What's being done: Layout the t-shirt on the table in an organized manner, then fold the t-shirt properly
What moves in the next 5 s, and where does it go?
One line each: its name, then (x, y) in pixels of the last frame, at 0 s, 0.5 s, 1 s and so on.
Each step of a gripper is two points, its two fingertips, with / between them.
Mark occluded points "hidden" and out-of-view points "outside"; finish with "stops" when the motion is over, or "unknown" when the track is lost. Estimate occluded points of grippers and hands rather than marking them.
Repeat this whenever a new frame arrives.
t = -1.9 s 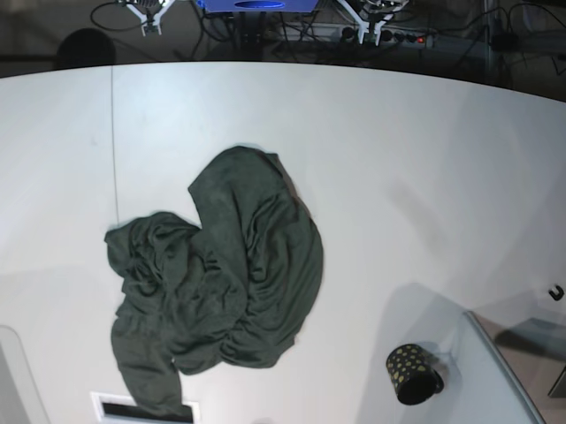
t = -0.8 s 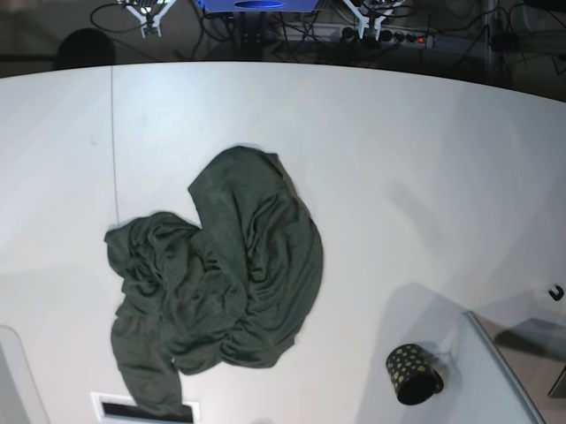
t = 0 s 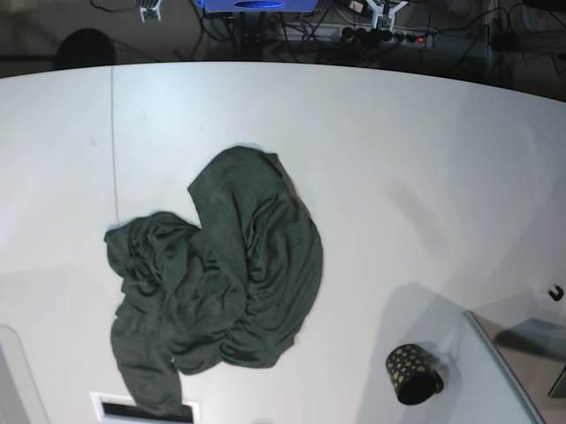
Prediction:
dark green t-shirt: (217, 277) (217, 277) (217, 277) (217, 277) (217, 277) (217, 277) (215, 270) (213, 261) (215, 256) stops
robot's left gripper: outside outside (389, 26)/(389, 26) (384, 149)/(384, 149) (399, 177)/(373, 171) (400, 174)/(374, 168) (398, 167)/(372, 161) (314, 218)/(289, 208) (327, 193)/(304, 183) (394, 190)/(369, 184) (413, 172)/(388, 167)
robot's right gripper: outside outside (102, 33)/(101, 33) (85, 181)/(84, 181) (173, 252)/(152, 258) (202, 261)/(169, 271) (177, 231)/(176, 232) (165, 203)/(163, 204) (187, 241)/(150, 259) (265, 250)/(233, 269) (241, 245)/(239, 246)

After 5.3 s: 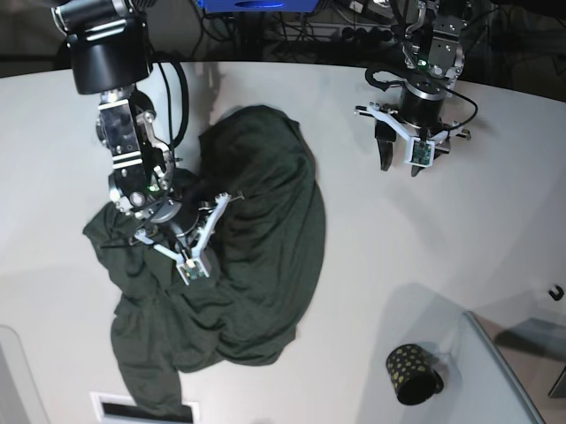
dark green t-shirt: (215, 255) (207, 250) (204, 248) (204, 248) (197, 245) (189, 241) (189, 241) (189, 241) (199, 235) (215, 224) (231, 214)
robot's left gripper: (412, 172)/(387, 167) (409, 174)/(384, 169) (374, 175)/(349, 168) (371, 164)/(346, 156) (370, 159)/(345, 151) (309, 180)/(273, 167) (323, 223)/(281, 219) (304, 257)/(264, 260) (314, 237)/(314, 237) (366, 186)/(365, 186) (394, 181)/(393, 181)
robot's right gripper: (219, 247)/(219, 247) (148, 178)/(148, 178) (133, 166)/(122, 167) (167, 178)/(127, 185) (121, 166)/(119, 166) (97, 157)/(96, 158) (98, 156)/(97, 156) (98, 157)/(97, 157) (98, 157)/(96, 157) (95, 169)/(94, 170) (109, 167)/(108, 168)

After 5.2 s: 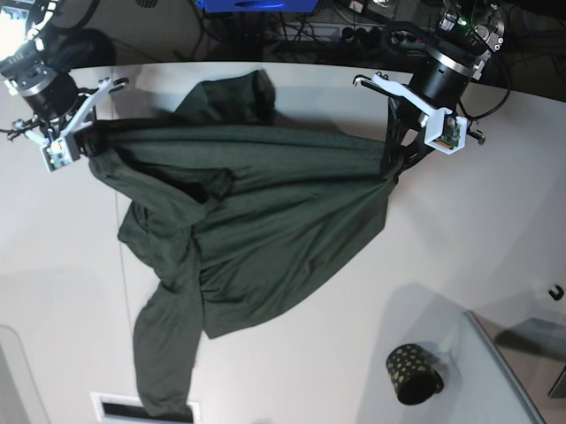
dark green t-shirt: (237, 209) (222, 236) (224, 253) (225, 256) (227, 257) (229, 257) (230, 260) (231, 268) (232, 273) stops
robot's left gripper: (390, 174)/(389, 173) (379, 308)/(378, 308) (353, 316)/(352, 316) (406, 278)/(357, 279) (455, 164)/(406, 161) (476, 158)/(426, 156) (475, 154)/(426, 151) (464, 150)/(415, 149) (452, 138)/(402, 139) (424, 173)/(373, 170) (369, 199)/(321, 195)
robot's right gripper: (107, 161)/(105, 162) (93, 270)/(92, 270) (115, 318)/(108, 318) (127, 208)/(92, 218) (214, 132)/(180, 151) (248, 130)/(216, 149) (218, 147)/(216, 148) (215, 354)/(213, 356) (242, 399)/outside (126, 232)/(84, 247) (152, 189)/(111, 199)

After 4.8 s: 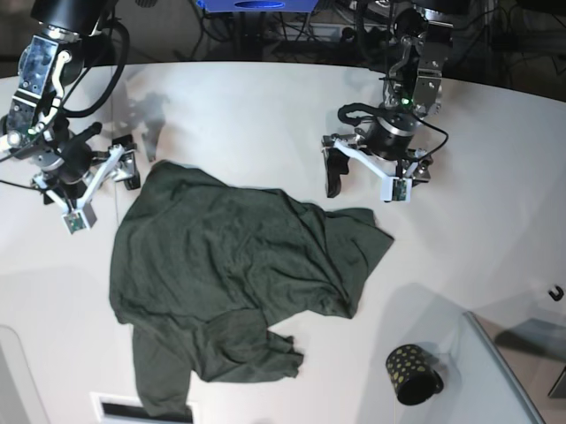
dark green t-shirt: (232, 273) (231, 274) (244, 268) (270, 251) (282, 237) (285, 234) (283, 233) (277, 229) stops
robot's left gripper: (380, 197)/(330, 192) (362, 219)/(315, 218) (375, 232)/(372, 232) (404, 197)/(401, 197) (406, 170)/(403, 170) (407, 165)/(404, 165) (406, 164)/(404, 164) (408, 173)/(405, 173) (407, 167)/(405, 167) (407, 161)/(404, 161) (406, 161)/(404, 161)
robot's right gripper: (142, 192)/(100, 204) (170, 185)/(131, 192) (179, 192)/(162, 197) (156, 179)/(155, 179) (159, 176)/(119, 196) (192, 227)/(159, 236) (171, 225)/(171, 225) (143, 236)/(142, 237) (182, 233)/(145, 244) (187, 254)/(157, 256) (152, 252)/(151, 252)

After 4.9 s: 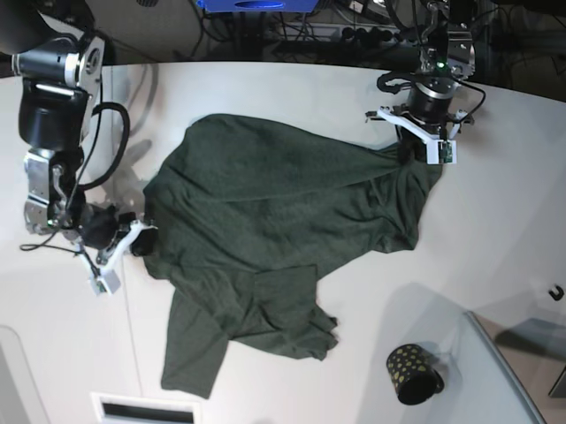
dark green t-shirt: (275, 227) (276, 227) (277, 226) (279, 226) (274, 239) (274, 250) (295, 251) (310, 249) (310, 249) (309, 246) (307, 232)
robot's left gripper: (407, 161)/(404, 161) (409, 162)/(407, 162) (409, 158)/(407, 158) (409, 158)/(407, 158) (415, 189)/(412, 188) (422, 208)/(419, 207) (488, 219)/(460, 219) (482, 191)/(448, 190) (481, 190)/(447, 189) (482, 175)/(448, 173) (480, 179)/(447, 177)
robot's right gripper: (156, 255)/(156, 255) (163, 259)/(130, 258) (190, 250)/(167, 253) (188, 245)/(175, 248) (155, 268)/(155, 268) (142, 375)/(141, 376) (228, 382)/(226, 382) (218, 310)/(181, 325) (239, 173)/(205, 187) (244, 169)/(242, 170) (233, 151)/(231, 153)

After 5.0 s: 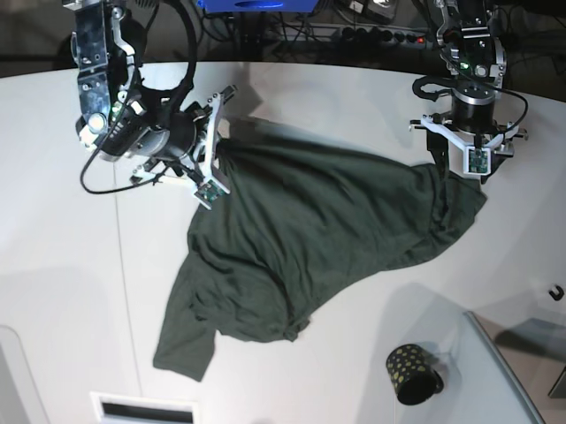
dark green t-shirt: (307, 232) (308, 231) (309, 229) (312, 229) (322, 234) (327, 238) (327, 238) (327, 238) (325, 235) (322, 220) (323, 212)
robot's left gripper: (480, 179)/(447, 177) (486, 188)/(452, 186) (522, 165)/(490, 167) (532, 159)/(501, 162) (532, 152)/(500, 155) (529, 155)/(497, 158) (529, 154)/(497, 156) (528, 149)/(497, 151) (529, 150)/(498, 152) (530, 151)/(499, 153) (534, 150)/(503, 152)
robot's right gripper: (233, 151)/(231, 153) (235, 208)/(207, 229) (223, 256)/(207, 262) (300, 289)/(300, 289) (396, 304)/(396, 304) (308, 275)/(283, 310) (260, 225)/(232, 248) (207, 256)/(188, 262) (197, 219)/(196, 219) (196, 98)/(196, 98) (239, 183)/(206, 206)

